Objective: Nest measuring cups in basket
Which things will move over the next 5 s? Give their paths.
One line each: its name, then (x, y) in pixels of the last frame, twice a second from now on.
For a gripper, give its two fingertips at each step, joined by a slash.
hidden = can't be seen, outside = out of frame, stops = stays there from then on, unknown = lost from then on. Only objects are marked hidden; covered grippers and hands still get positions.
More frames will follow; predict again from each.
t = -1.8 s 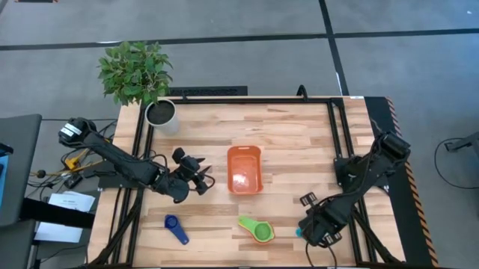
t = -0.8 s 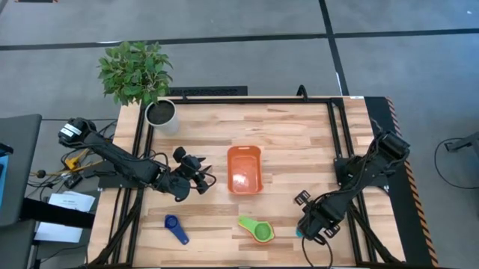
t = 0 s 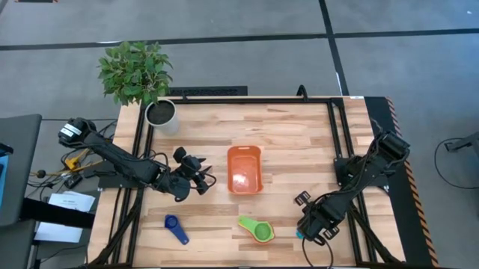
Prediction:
light blue measuring cup: (312, 229) (314, 229) (317, 230) (319, 231) (320, 232) (319, 232) (320, 231) (320, 230) (298, 229) (276, 228) (261, 229)
robot's right gripper: (313, 220)/(309, 215) (313, 220)/(309, 215) (308, 218)/(306, 212) (313, 211)/(311, 205) (315, 219)/(310, 213) (321, 227)/(311, 217) (323, 227)/(316, 219) (319, 224)/(318, 223) (307, 226)/(306, 225) (280, 225)/(280, 224) (269, 228)/(269, 227)

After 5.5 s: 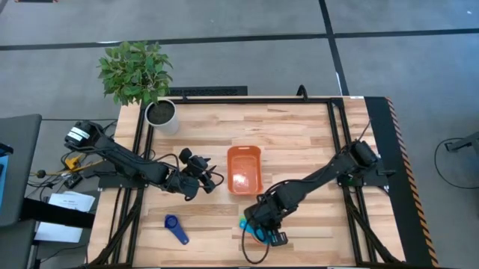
robot's left gripper: (212, 158)/(217, 165) (212, 158)/(217, 165) (212, 158)/(217, 165) (217, 175)/(220, 183) (228, 237)/(227, 238) (232, 243)/(232, 244) (235, 240)/(235, 240) (241, 225)/(241, 225) (234, 230)/(234, 230) (236, 224)/(236, 224) (235, 233)/(235, 233)
robot's right gripper: (266, 229)/(266, 228) (265, 229)/(264, 225) (263, 224)/(263, 222) (261, 211)/(261, 210) (266, 206)/(266, 205) (270, 197)/(270, 197) (270, 197)/(270, 197) (271, 197)/(271, 196) (268, 204)/(268, 204) (262, 211)/(262, 211) (266, 210)/(266, 210)

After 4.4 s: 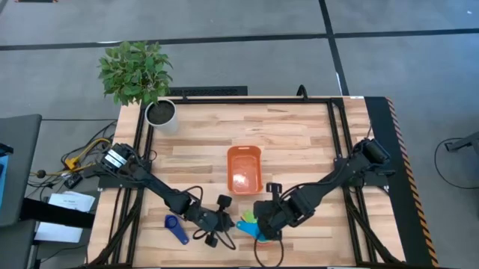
robot's left gripper: (235, 226)/(235, 226) (234, 235)/(234, 235) (239, 224)/(239, 224) (242, 214)/(242, 214) (238, 225)/(238, 225) (239, 221)/(239, 221) (240, 219)/(240, 219) (240, 219)/(240, 219) (219, 216)/(219, 216) (183, 219)/(183, 221) (175, 213)/(174, 217)
robot's right gripper: (262, 212)/(262, 212) (266, 210)/(266, 209) (266, 210)/(266, 209) (267, 210)/(267, 210) (259, 213)/(259, 213) (258, 214)/(258, 214) (256, 218)/(256, 218) (255, 218)/(255, 218) (256, 212)/(256, 211) (257, 207)/(257, 204) (256, 205)/(256, 202)

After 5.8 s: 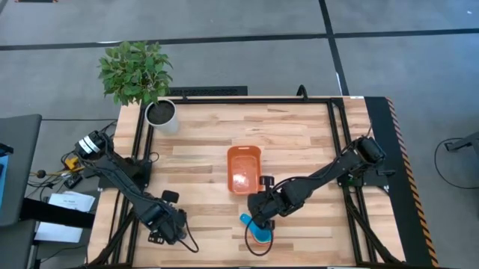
dark blue measuring cup: hidden hidden (184, 223) (195, 218) (219, 186) (228, 176) (236, 166) (239, 167) (242, 178) (248, 201) (253, 223)
robot's left gripper: (169, 218)/(168, 220) (167, 218)/(166, 220) (175, 216)/(175, 216) (185, 211)/(185, 211) (212, 186)/(212, 186) (224, 162)/(224, 162) (231, 163)/(231, 163) (231, 163)/(231, 163) (237, 176)/(237, 176) (235, 183)/(235, 183) (227, 184)/(227, 184)
robot's right gripper: (256, 205)/(256, 202) (256, 205)/(256, 202) (256, 205)/(256, 202) (261, 191)/(262, 188) (264, 191)/(266, 188) (251, 175)/(253, 170) (243, 172)/(247, 162) (241, 164)/(242, 162) (240, 167)/(240, 167) (245, 174)/(245, 174) (253, 216)/(253, 216)

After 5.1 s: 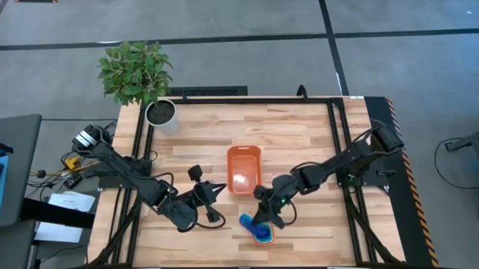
robot's left gripper: (227, 184)/(227, 184) (227, 184)/(227, 184) (226, 183)/(226, 183) (227, 184)/(227, 184) (232, 234)/(232, 234) (232, 237)/(232, 237) (240, 226)/(240, 226) (238, 221)/(238, 221) (234, 220)/(234, 220) (236, 211)/(236, 211) (235, 214)/(235, 214)
robot's right gripper: (251, 224)/(251, 224) (252, 229)/(252, 228) (254, 229)/(254, 226) (255, 229)/(254, 224) (269, 205)/(269, 203) (277, 210)/(277, 210) (284, 224)/(284, 223) (288, 236)/(288, 235) (282, 245)/(282, 244) (276, 254)/(276, 254) (269, 245)/(269, 245)

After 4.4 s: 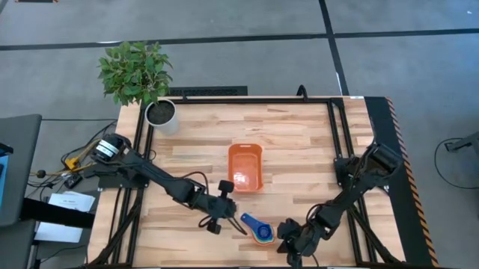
orange measuring cup: (260, 231) (257, 229) (257, 227) (254, 224) stops
robot's left gripper: (236, 210)/(236, 210) (236, 213)/(236, 213) (236, 214)/(236, 214) (238, 214)/(238, 214) (238, 218)/(238, 218) (235, 226)/(235, 226) (237, 231)/(237, 231) (243, 233)/(243, 233) (249, 229)/(249, 229) (245, 224)/(245, 224) (239, 232)/(239, 232)
robot's right gripper: (278, 254)/(278, 253) (270, 247)/(270, 247) (270, 241)/(270, 240) (270, 228)/(270, 228) (270, 210)/(270, 210) (282, 227)/(282, 227) (270, 229)/(270, 229) (268, 218)/(268, 218) (264, 212)/(264, 211) (267, 211)/(267, 210) (269, 230)/(270, 228)

